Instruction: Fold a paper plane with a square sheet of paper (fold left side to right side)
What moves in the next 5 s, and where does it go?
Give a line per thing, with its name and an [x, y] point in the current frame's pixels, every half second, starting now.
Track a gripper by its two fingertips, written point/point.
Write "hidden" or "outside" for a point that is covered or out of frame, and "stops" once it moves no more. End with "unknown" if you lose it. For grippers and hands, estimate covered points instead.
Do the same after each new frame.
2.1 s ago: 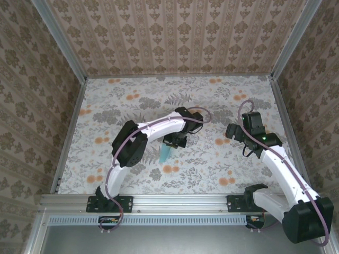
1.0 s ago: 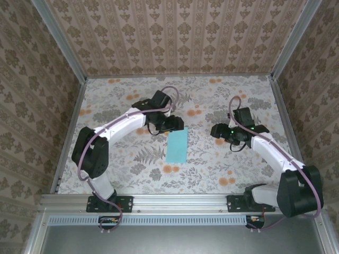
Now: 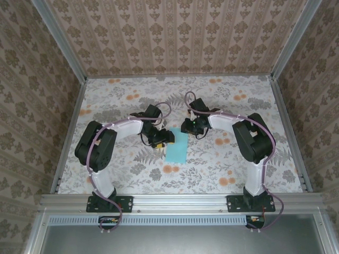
robot's left gripper: [164, 146]/[173, 143] [166, 148]/[174, 145] [167, 149]/[175, 147] [167, 150]/[173, 148] [170, 148]/[170, 148] [171, 149]/[171, 149] [173, 148]/[173, 148] [173, 148]/[173, 148] [172, 149]/[172, 149] [167, 140]/[169, 138] [177, 137]/[177, 137]
robot's right gripper: [183, 131]/[186, 132] [183, 132]/[187, 133] [183, 132]/[187, 133] [183, 132]/[187, 133] [181, 131]/[186, 131] [184, 132]/[195, 131] [177, 164]/[188, 155] [172, 163]/[181, 154] [176, 156]/[176, 156] [177, 158]/[177, 158] [175, 159]/[175, 159]

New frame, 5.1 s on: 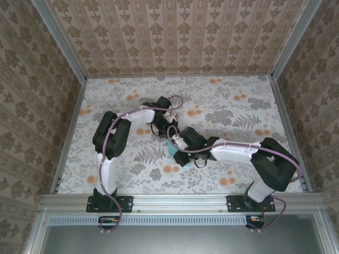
robot's left gripper: [178, 139]/[178, 139] [178, 142]/[178, 142] [178, 142]/[178, 142] [178, 142]/[178, 142] [178, 142]/[178, 142] [178, 142]/[178, 142] [178, 142]/[178, 142] [178, 142]/[178, 142] [177, 142]/[180, 141] [168, 136]/[169, 136] [175, 146]/[176, 146]
robot's right gripper: [175, 159]/[176, 159] [178, 156]/[178, 156] [182, 152]/[182, 152] stops

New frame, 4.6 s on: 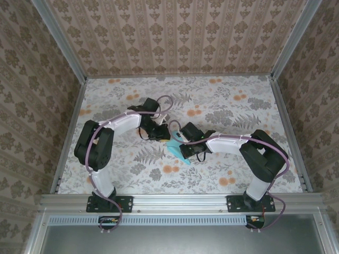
robot's left gripper: [169, 140]/[170, 140] [175, 147]/[176, 146] [174, 151]/[175, 151] stops
robot's right gripper: [184, 151]/[184, 151] [184, 151]/[184, 151] [184, 151]/[184, 151] [184, 151]/[184, 151] [184, 147]/[189, 146] [187, 152]/[187, 152] [180, 156]/[180, 156] [181, 158]/[181, 158] [183, 160]/[183, 160] [187, 163]/[187, 163] [189, 165]/[189, 165]

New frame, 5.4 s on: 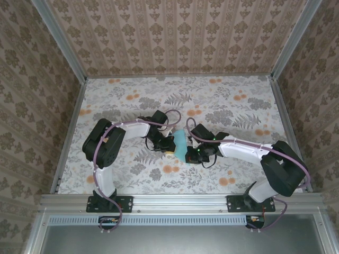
robot's left gripper: [173, 153]/[174, 153] [173, 153]/[174, 152] [176, 149]/[177, 149] [180, 156]/[180, 156] [179, 158]/[179, 158] [178, 157]/[178, 157] [172, 154]/[172, 154] [162, 148]/[162, 148] [156, 140]/[164, 139] [157, 147]/[165, 143] [160, 149]/[168, 145]
robot's right gripper: [187, 162]/[187, 162] [186, 163]/[187, 163] [187, 163]/[187, 163] [187, 163]/[187, 163] [187, 163]/[187, 163] [187, 163]/[187, 163] [186, 163]/[187, 163] [186, 163]/[186, 163] [185, 148]/[193, 149] [183, 145]/[189, 144] [185, 144]/[185, 144]

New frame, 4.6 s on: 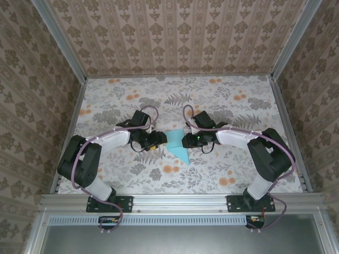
robot's left gripper: [157, 146]/[166, 143] [161, 149]/[169, 145] [165, 149]/[173, 145] [169, 145]/[174, 143] [172, 140]/[175, 138] [173, 140]/[175, 138] [172, 139]/[176, 138] [164, 136]/[171, 133] [167, 145]/[172, 143] [172, 145]/[177, 143] [173, 146]/[179, 143]
robot's right gripper: [183, 145]/[188, 144] [185, 144]/[186, 144] [187, 144]/[188, 144] [188, 139]/[193, 139] [180, 155]/[186, 152] [179, 155]/[185, 152] [181, 154]/[184, 153] [182, 155]/[182, 155] stops

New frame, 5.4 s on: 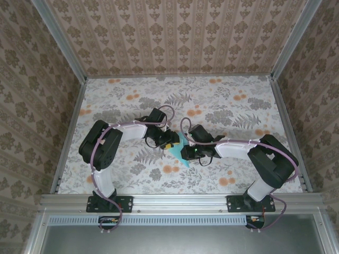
robot's right gripper: [182, 155]/[184, 155] [183, 145]/[188, 145] [179, 154]/[184, 153] [180, 154]/[181, 154] [181, 153]/[181, 153] [180, 154]/[181, 154] [181, 145]/[186, 146] [182, 144]/[186, 145] [183, 147]/[183, 147] [186, 147]/[186, 147] [187, 148]/[187, 148]

